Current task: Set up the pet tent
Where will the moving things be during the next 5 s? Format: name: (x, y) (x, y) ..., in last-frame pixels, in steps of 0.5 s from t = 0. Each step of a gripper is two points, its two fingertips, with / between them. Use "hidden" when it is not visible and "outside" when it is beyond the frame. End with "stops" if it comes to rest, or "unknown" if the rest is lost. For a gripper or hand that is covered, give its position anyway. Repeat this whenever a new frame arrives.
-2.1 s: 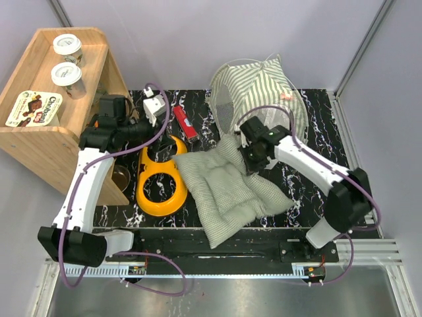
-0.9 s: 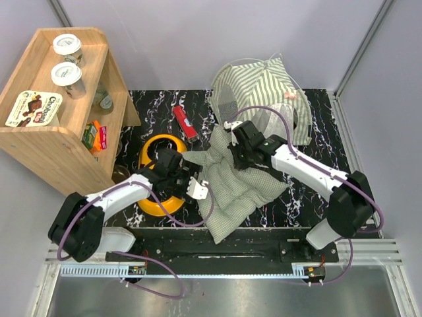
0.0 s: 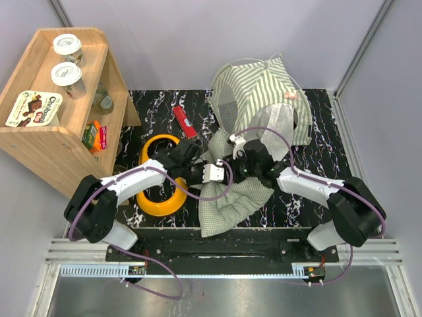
green checked cushion: (231, 184) (230, 185) (230, 186) (230, 188) (231, 190) (230, 189) (229, 186) (229, 187) (242, 160) (288, 139) (290, 153)
robot's left gripper: (207, 182)/(207, 182) (215, 185)/(215, 185) (217, 188)/(217, 188) (218, 193)/(218, 193) (217, 195)/(217, 195) (222, 192)/(222, 192) (221, 190)/(221, 190) (217, 144)/(219, 155) (195, 107)/(202, 118) (231, 124)/(237, 140) (239, 127)/(242, 133)
robot's right gripper: (215, 181)/(222, 177) (215, 178)/(224, 175) (215, 183)/(225, 176) (218, 189)/(227, 180) (217, 192)/(223, 185) (214, 195)/(224, 185) (221, 186)/(221, 186) (226, 187)/(226, 187) (243, 159)/(243, 159) (309, 136)/(309, 136) (294, 150)/(294, 150)

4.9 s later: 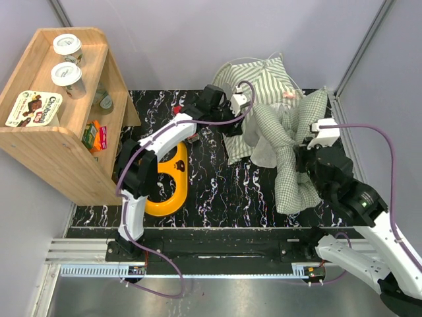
green checked cushion: (293, 150) (269, 172) (266, 161) (266, 153) (253, 146) (248, 145) (243, 151) (243, 157) (247, 155) (247, 148) (246, 143)
green striped pet tent: (260, 109) (261, 111) (254, 119) (249, 120) (243, 120) stops
robot's left gripper: (237, 125)/(242, 132) (236, 139)/(236, 139) (227, 146)/(227, 146) (227, 149)/(227, 149) (227, 149)/(227, 149) (229, 152)/(229, 152) (219, 148)/(219, 148) (218, 149)/(218, 149) (217, 148)/(217, 148) stops
robot's right gripper: (297, 146)/(297, 146) (265, 169)/(265, 169) (269, 156)/(269, 156) (278, 143)/(278, 143) (253, 136)/(253, 136) (239, 127)/(242, 128) (228, 146)/(247, 138) (243, 155)/(261, 139) (241, 195)/(244, 171) (251, 179)/(252, 170) (243, 149)/(243, 149)

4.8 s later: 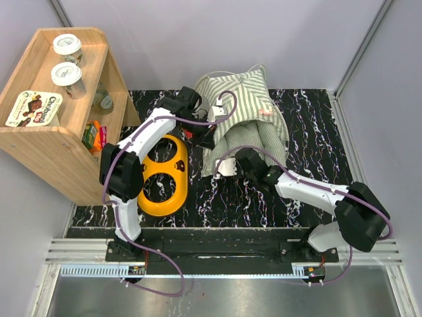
green checked cushion: (247, 145) (243, 138) (240, 135) (236, 132) (236, 129) (239, 130) (241, 133) stops
green striped pet tent: (241, 121) (240, 120) (237, 118) (234, 117) (234, 114) (236, 116) stops
robot's right gripper: (247, 157)/(247, 157) (240, 142)/(240, 142) (237, 135)/(237, 135) (234, 126)/(234, 126) (234, 130)/(234, 130) (249, 140)/(249, 136) (242, 150)/(246, 134) (227, 158)/(231, 144) (228, 154)/(229, 153) (210, 155)/(210, 155) (231, 149)/(240, 144)

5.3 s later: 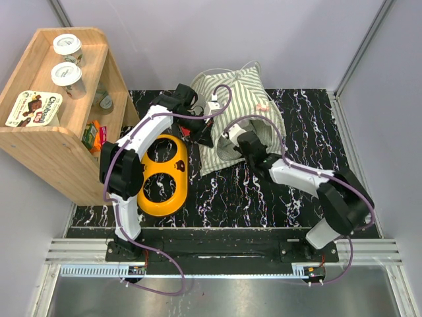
green checked cushion: (241, 133) (241, 131) (242, 133) (242, 132) (243, 133) (242, 132) (246, 134) (249, 136) (250, 136) (251, 135) (247, 134)
green striped pet tent: (239, 118) (238, 117) (240, 118) (241, 118) (242, 120) (240, 120) (245, 123) (250, 125) (250, 125) (251, 124) (247, 122)
robot's right gripper: (255, 143)/(255, 142) (268, 137)/(268, 137) (267, 143)/(268, 139) (236, 147)/(249, 135) (227, 126)/(236, 122) (236, 128)/(236, 128) (224, 163)/(226, 158) (238, 161)/(242, 156) (264, 146)/(275, 143) (264, 132)/(276, 130) (256, 135)/(256, 135)

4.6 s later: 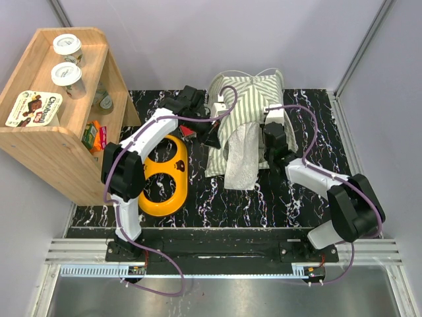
robot's left gripper: (220, 147)/(220, 147) (220, 145)/(220, 145) (219, 142)/(219, 142) (219, 142)/(219, 142) (218, 140)/(218, 140) (216, 134)/(216, 134) stops
robot's right gripper: (273, 126)/(275, 126) (246, 140)/(246, 140) (236, 168)/(238, 166) (248, 170)/(250, 168) (244, 175)/(248, 171) (240, 173)/(250, 164) (248, 164)/(249, 164) (239, 163)/(239, 163) (239, 186)/(248, 181) (249, 169)/(260, 164) (259, 149)/(268, 148)

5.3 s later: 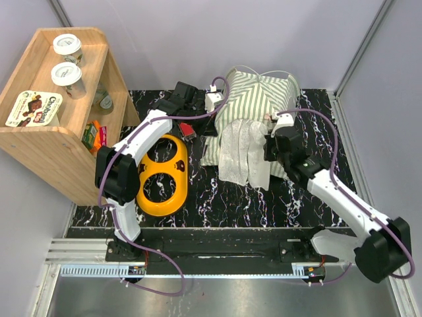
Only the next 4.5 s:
robot's left gripper: (217, 134)/(217, 134) (220, 136)/(220, 136) (221, 137)/(221, 137) (227, 138)/(227, 138) (227, 137)/(227, 137) (227, 138)/(227, 138) (226, 139)/(226, 139) (226, 140)/(226, 140) (226, 140)/(226, 140) (225, 135)/(228, 141)
robot's right gripper: (265, 147)/(265, 147) (267, 155)/(276, 155) (266, 152)/(271, 151) (244, 161)/(246, 160) (241, 146)/(244, 145) (245, 127)/(249, 127) (234, 151)/(236, 150) (236, 169)/(243, 166) (240, 172)/(240, 172) (229, 183)/(235, 181)

